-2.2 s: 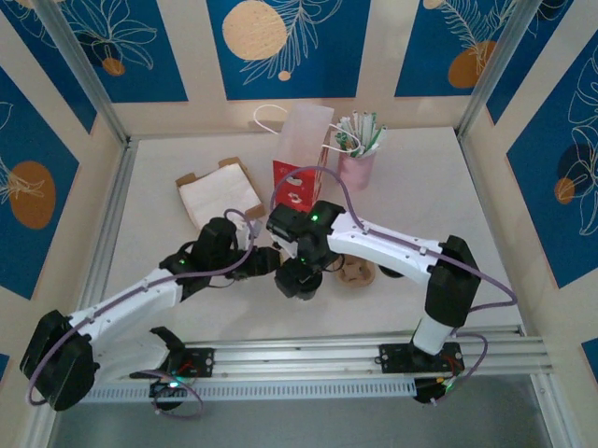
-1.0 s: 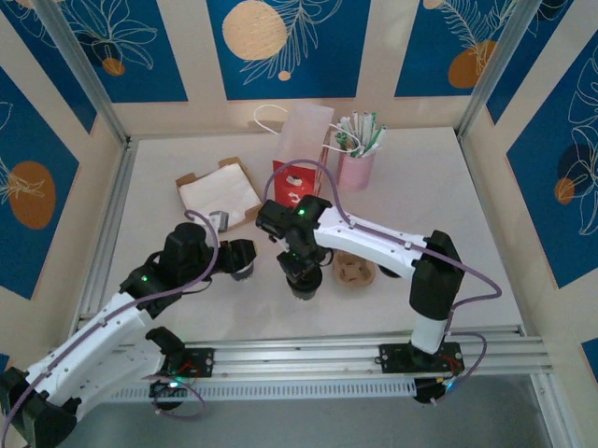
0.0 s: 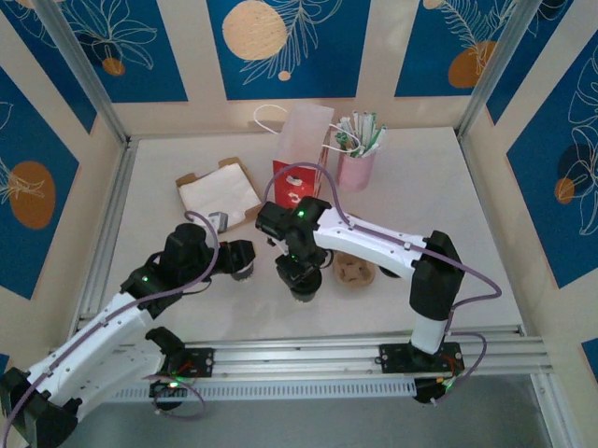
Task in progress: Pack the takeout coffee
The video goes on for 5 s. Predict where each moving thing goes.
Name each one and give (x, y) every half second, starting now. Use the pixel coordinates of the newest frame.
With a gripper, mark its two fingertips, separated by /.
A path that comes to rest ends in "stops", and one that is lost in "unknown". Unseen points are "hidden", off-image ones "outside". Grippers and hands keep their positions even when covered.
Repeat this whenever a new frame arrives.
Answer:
red paper bag: (302, 164) (302, 164) (302, 164) (302, 164) (302, 164) (302, 164) (302, 165) (298, 170) (282, 187) (279, 201) (278, 206)
robot's left gripper: (243, 248)/(254, 246) (243, 248)/(254, 246) (227, 231)/(254, 230) (238, 185)/(272, 186) (273, 148)/(290, 149) (268, 150)/(284, 150) (273, 153)/(279, 154) (268, 160)/(268, 160) (254, 184)/(254, 184) (253, 202)/(253, 202) (237, 211)/(255, 206)
robot's right gripper: (294, 280)/(308, 269) (293, 281)/(308, 268) (298, 256)/(328, 236) (345, 240)/(380, 236) (364, 241)/(399, 247) (363, 236)/(397, 244) (361, 237)/(394, 245) (361, 237)/(393, 245) (357, 238)/(389, 246) (352, 240)/(383, 247) (342, 253)/(373, 252)

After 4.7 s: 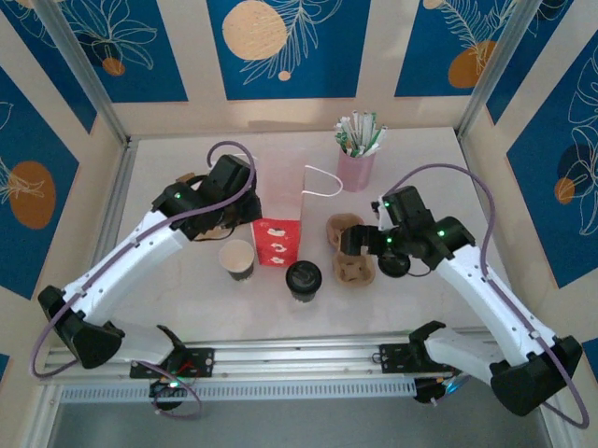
brown pulp cup carrier: (350, 250) (350, 250) (350, 250) (350, 250) (350, 250) (350, 250) (351, 250) (352, 249) (353, 247) (357, 244) (367, 237)
robot's left gripper: (250, 208)/(255, 207) (225, 212)/(250, 206) (204, 234)/(238, 235) (233, 244)/(262, 254) (245, 246)/(271, 256) (249, 244)/(275, 254) (250, 244)/(276, 254) (251, 244)/(278, 254) (255, 245)/(282, 255) (252, 242)/(278, 252) (233, 223)/(267, 233)
robot's right gripper: (345, 245)/(378, 248) (343, 253)/(371, 251) (347, 248)/(368, 245) (344, 249)/(361, 247) (344, 251)/(360, 248) (344, 250)/(360, 247) (344, 249)/(358, 246) (345, 248)/(358, 246) (346, 246)/(359, 244) (351, 242)/(364, 240) (364, 236)/(378, 238)

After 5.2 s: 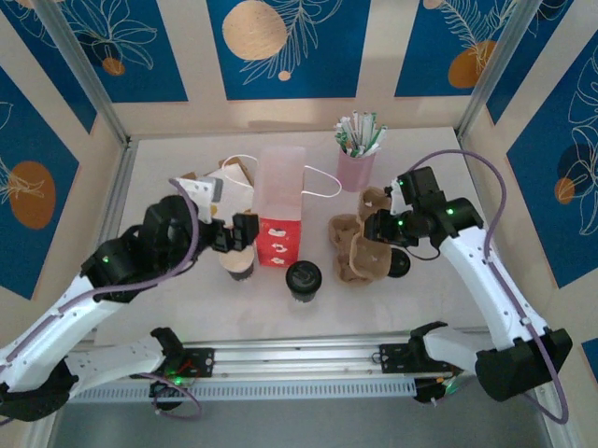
red paper bag: (278, 206) (278, 206) (278, 206) (281, 207) (289, 209) (294, 211) stops
brown pulp cup carrier: (372, 233) (354, 204) (332, 175) (313, 156) (303, 150) (291, 154) (288, 171) (294, 181) stops
robot's left gripper: (217, 209)/(254, 215) (193, 179)/(215, 172) (212, 222)/(225, 217) (240, 223)/(252, 220) (261, 230)/(273, 227) (231, 231)/(245, 228) (216, 232)/(231, 229) stops
robot's right gripper: (367, 232)/(380, 234) (356, 206)/(367, 208) (331, 173)/(339, 176) (310, 151)/(318, 155) (304, 144)/(312, 149) (288, 152)/(296, 157) (283, 172)/(293, 176) (289, 178)/(299, 182) (292, 182)/(302, 185) (290, 176)/(300, 179) (288, 175)/(298, 178)

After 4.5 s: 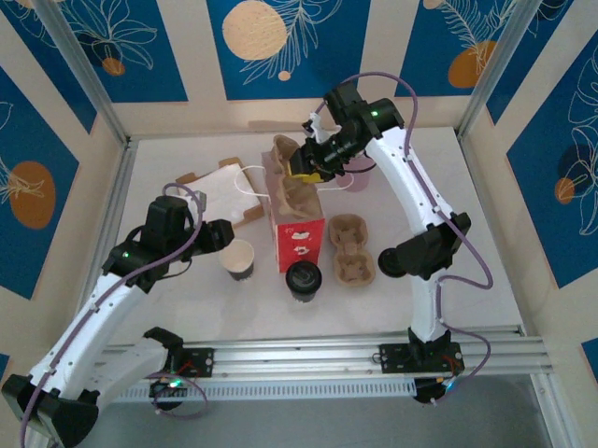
brown pulp cup carrier: (294, 179) (294, 182) (294, 184) (297, 188) (299, 191) (301, 194) (297, 198) (296, 199) (295, 200) stops
robot's left gripper: (215, 232)/(230, 229) (215, 232)/(230, 228) (215, 232)/(229, 228) (203, 192)/(230, 184) (217, 159)/(245, 150) (222, 161)/(248, 153) (221, 165)/(247, 158) (222, 170)/(247, 163) (220, 171)/(244, 164) stops
robot's right gripper: (291, 176)/(301, 179) (288, 174)/(298, 177) (289, 186)/(299, 188) (288, 189)/(299, 191) (293, 193)/(304, 195) (295, 197)/(306, 198) (291, 201)/(303, 200) (289, 202)/(301, 200) stops

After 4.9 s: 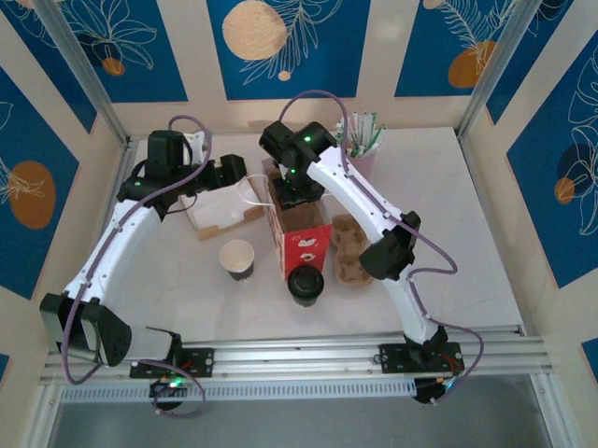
brown pulp cup carrier: (294, 203) (294, 205) (293, 206) (293, 209) (294, 215) (294, 218) (294, 221) (294, 223) stops
robot's left gripper: (220, 174)/(244, 167) (215, 178)/(239, 171) (217, 188)/(237, 181) (219, 191)/(239, 184) (219, 191)/(239, 184) (217, 191)/(238, 184) (217, 193)/(238, 185) (228, 200)/(242, 193) (245, 202)/(246, 201) stops
robot's right gripper: (289, 207)/(301, 203) (290, 209)/(301, 205) (289, 211)/(300, 207) (289, 217)/(300, 212) (293, 225)/(303, 220) (293, 228)/(304, 224) (292, 231)/(303, 227) (294, 231)/(304, 226) stops

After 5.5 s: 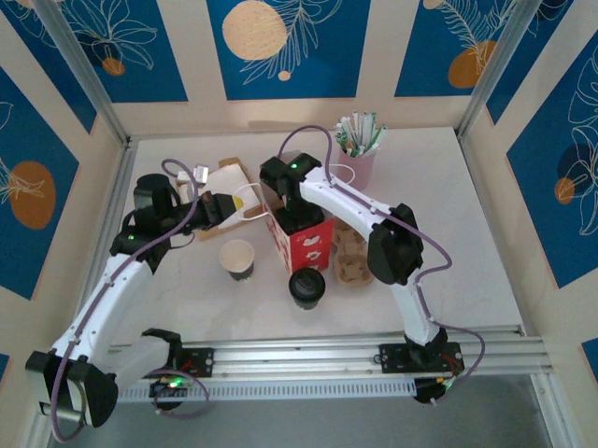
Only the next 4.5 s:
robot's left gripper: (242, 203)/(242, 203) (241, 203)/(241, 203) (240, 196)/(241, 196) (233, 199)/(243, 193) (220, 190)/(240, 182) (206, 194)/(228, 187) (194, 211)/(218, 207) (200, 241)/(223, 235) (214, 254)/(234, 245) (242, 268)/(260, 267)
robot's right gripper: (293, 235)/(311, 229) (288, 230)/(309, 222) (280, 218)/(305, 209) (270, 206)/(304, 195) (273, 189)/(309, 177) (294, 193)/(330, 179) (327, 209)/(361, 195) (339, 236)/(372, 223) (343, 252)/(375, 247) (339, 260)/(363, 255)

